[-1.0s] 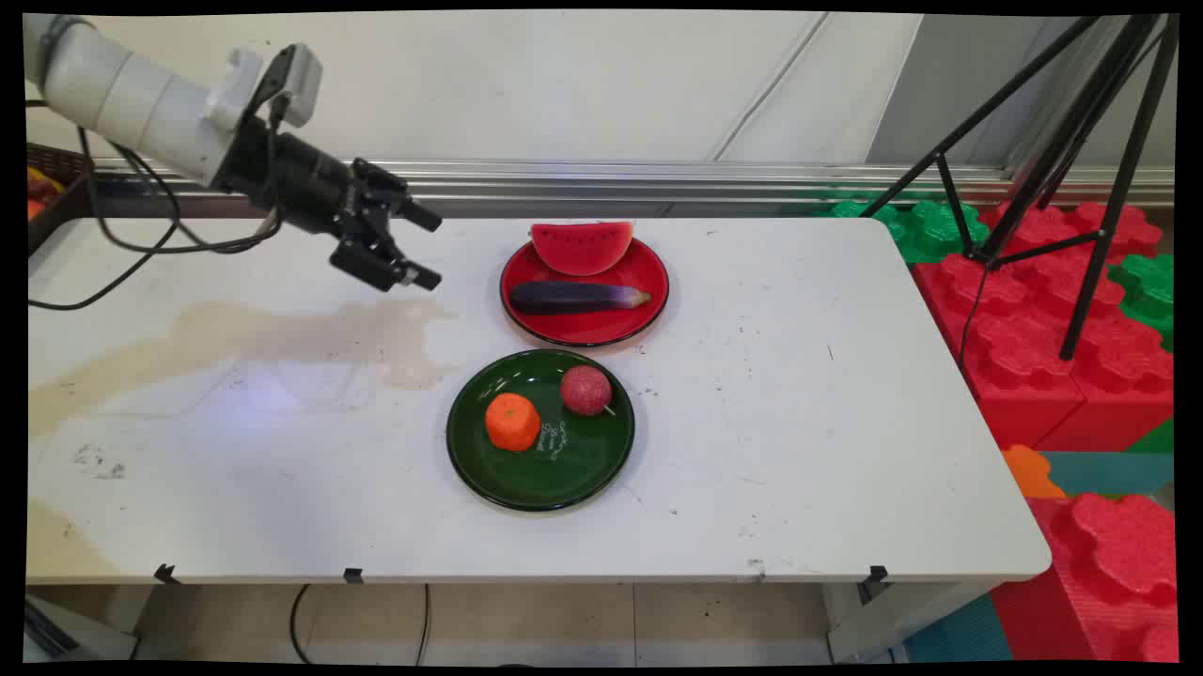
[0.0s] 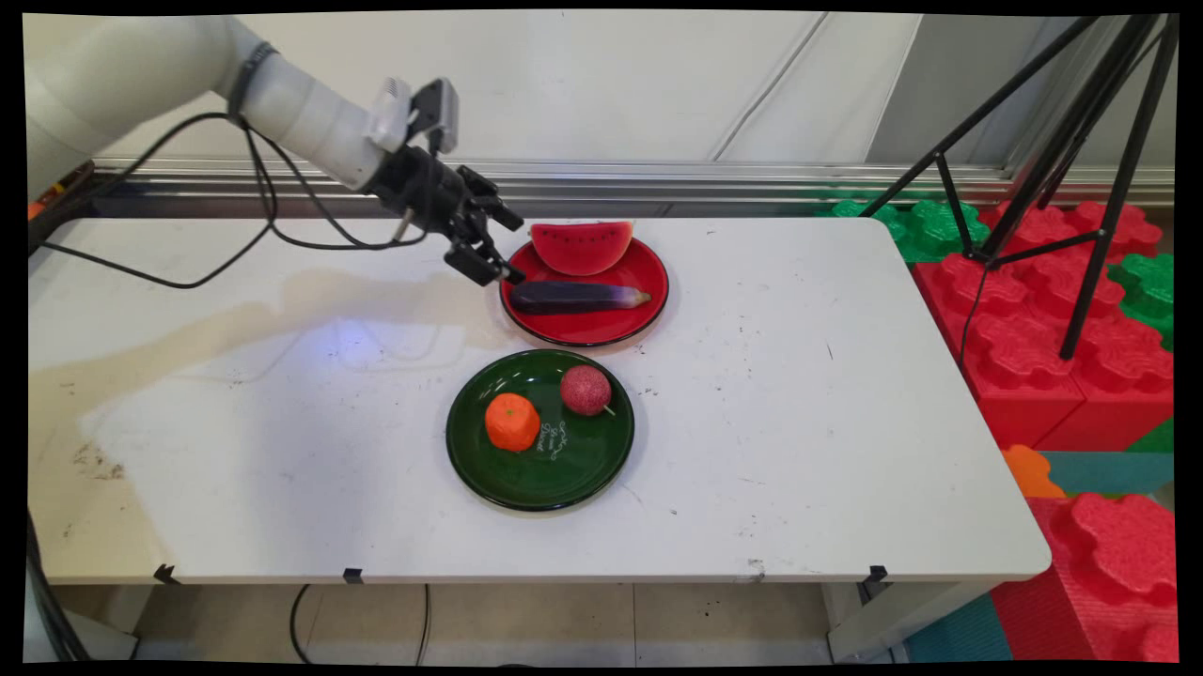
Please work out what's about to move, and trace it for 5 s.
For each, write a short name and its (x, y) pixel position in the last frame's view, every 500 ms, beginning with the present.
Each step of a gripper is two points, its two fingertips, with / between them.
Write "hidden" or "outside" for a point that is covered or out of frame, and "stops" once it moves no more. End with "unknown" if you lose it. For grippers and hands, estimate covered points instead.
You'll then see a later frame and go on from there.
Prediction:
purple eggplant: (577, 297) (577, 297) (577, 297) (577, 297) (575, 295) (571, 286) (566, 272) (548, 258) (510, 259) (465, 276) (430, 302)
black two-finger gripper: (521, 280)/(521, 223) (524, 294)/(532, 244) (527, 307)/(542, 263) (533, 309)/(545, 274) (536, 303)/(545, 278) (530, 294)/(539, 269) (522, 280)/(531, 255) (499, 268)/(508, 245) (462, 268)/(471, 246) (420, 283)/(429, 261) (385, 310)/(395, 287)

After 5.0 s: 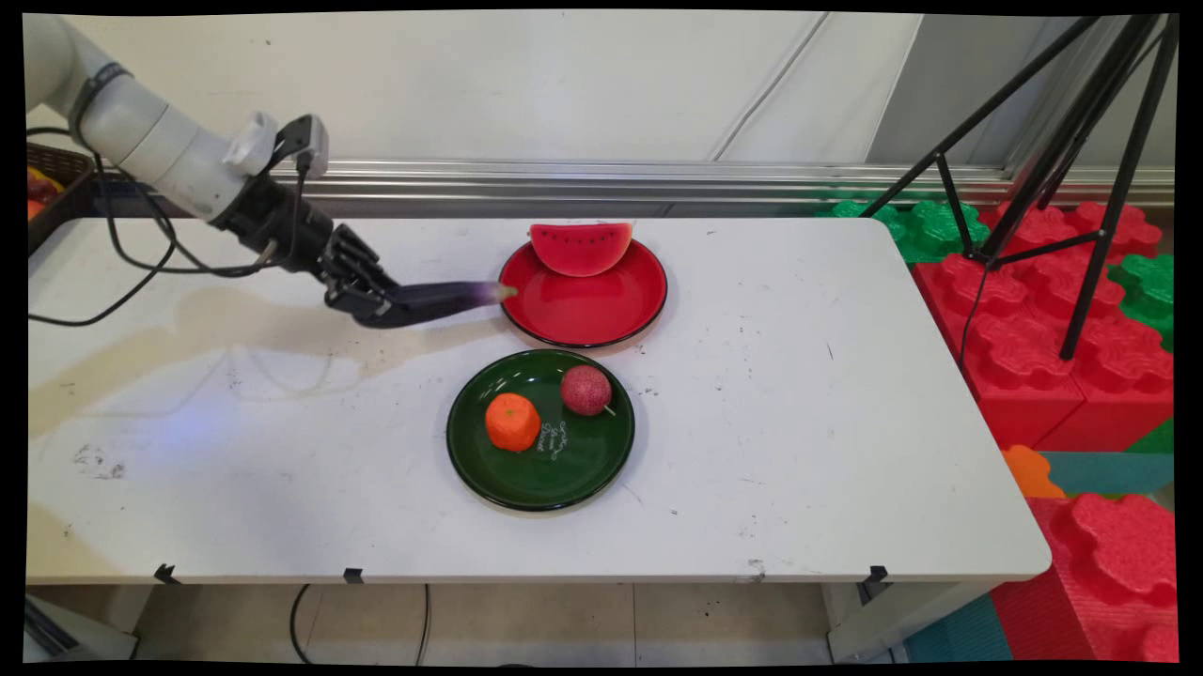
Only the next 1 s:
purple eggplant: (430, 302) (415, 341) (414, 361)
black two-finger gripper: (385, 310)/(395, 287) (372, 349)/(383, 326) (372, 370)/(382, 347)

